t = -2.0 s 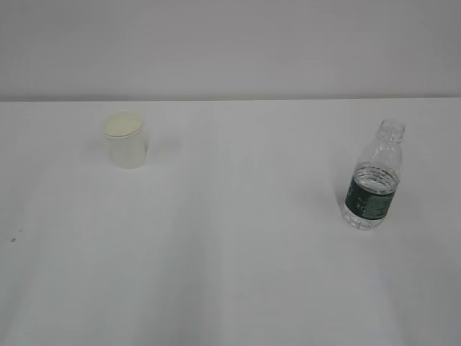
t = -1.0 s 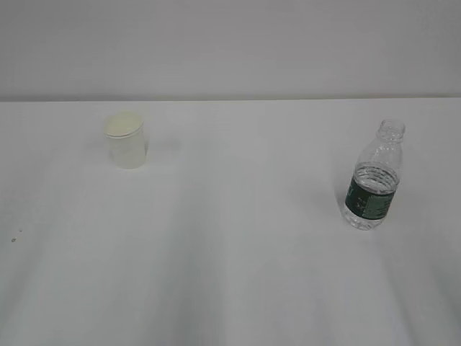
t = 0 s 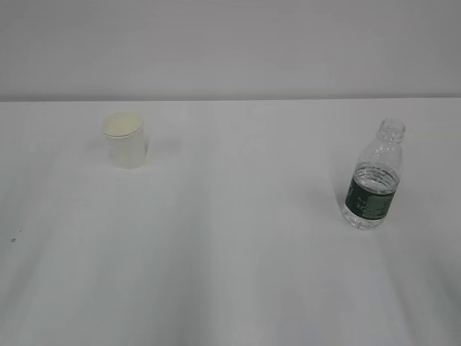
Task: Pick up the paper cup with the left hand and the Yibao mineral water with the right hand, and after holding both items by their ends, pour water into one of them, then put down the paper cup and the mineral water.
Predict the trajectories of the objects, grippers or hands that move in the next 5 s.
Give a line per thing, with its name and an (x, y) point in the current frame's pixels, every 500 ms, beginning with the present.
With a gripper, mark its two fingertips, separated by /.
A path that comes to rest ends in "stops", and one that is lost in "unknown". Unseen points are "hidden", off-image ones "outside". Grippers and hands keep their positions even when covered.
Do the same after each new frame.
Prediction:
robot's left gripper: outside outside outside outside outside/(7, 172) outside/(22, 184) (2, 203)/(40, 213) outside/(33, 243) (40, 252)/(72, 272) (52, 233)/(86, 252) (41, 218)/(80, 234)
robot's right gripper: outside outside outside (459, 180)/outside (448, 188)/outside (444, 191)/outside (442, 192)/outside (446, 216)/outside (435, 215)/outside (435, 214)/outside (429, 215)/outside

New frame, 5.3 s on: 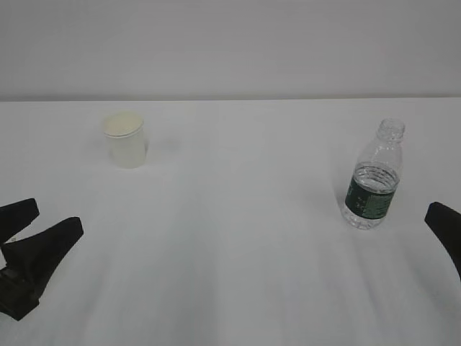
robot's left gripper: (40, 209)/(75, 223) (39, 211)/(74, 224) (46, 233)/(81, 252) (25, 232)/(63, 245) (20, 230)/(58, 242) (17, 230)/(56, 242) (14, 224)/(54, 234) (12, 223)/(52, 232) (20, 206)/(60, 214) (7, 197)/(46, 200) (18, 203)/(51, 208)
robot's right gripper: (430, 215)/outside (425, 215)/outside (420, 218)/outside (413, 229)/(459, 212) (400, 222)/(444, 212) (406, 213)/(452, 205) (402, 214)/(447, 205) (387, 237)/(429, 226) (383, 244)/(425, 233) stops

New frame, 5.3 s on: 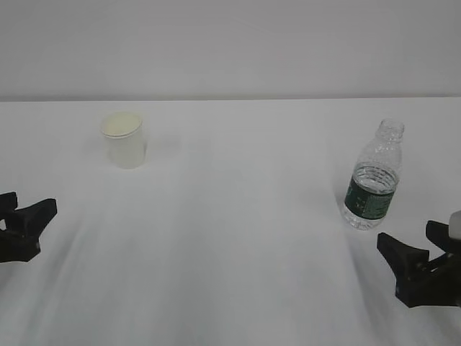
robot's right gripper: (382, 243)/(424, 231) (378, 240)/(419, 228) (376, 228)/(417, 218) (369, 226)/(409, 218) (367, 219)/(407, 211) (366, 215)/(406, 207) (364, 212)/(403, 204) (358, 231)/(396, 223) (354, 222)/(392, 214) (352, 213)/(389, 206) (354, 214)/(391, 208)

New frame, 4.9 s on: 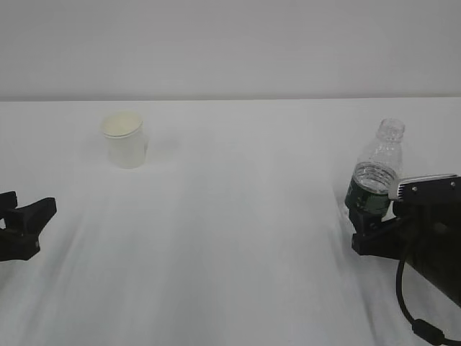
robot's right gripper: (353, 214)/(391, 208) (353, 208)/(390, 203) (350, 200)/(387, 195) (346, 188)/(383, 183) (344, 194)/(380, 189) (341, 205)/(377, 200) (340, 197)/(375, 191) (337, 194)/(373, 188) (337, 194)/(372, 189) stops

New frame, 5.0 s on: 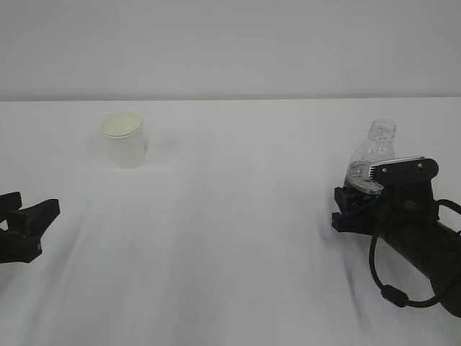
clear water bottle with green label: (367, 177) (367, 177) (369, 177) (370, 179) (376, 186) (380, 181) (382, 174) (379, 174) (376, 166) (372, 163) (369, 163)
robot's left gripper: (23, 200)/(53, 205) (23, 200)/(53, 205) (23, 200)/(53, 205) (23, 200)/(53, 205) (24, 202)/(54, 207) (24, 202)/(54, 207) (24, 202)/(54, 207) (24, 202)/(54, 207) (32, 211)/(61, 216) (41, 194)/(74, 200) (57, 185)/(88, 191)
robot's right gripper: (340, 196)/(369, 191) (340, 196)/(369, 191) (342, 196)/(367, 192) (342, 196)/(367, 192) (349, 204)/(374, 201) (352, 199)/(377, 196) (351, 190)/(376, 185) (346, 191)/(372, 185) (340, 186)/(365, 178) (334, 187)/(358, 178) (330, 188)/(354, 178)

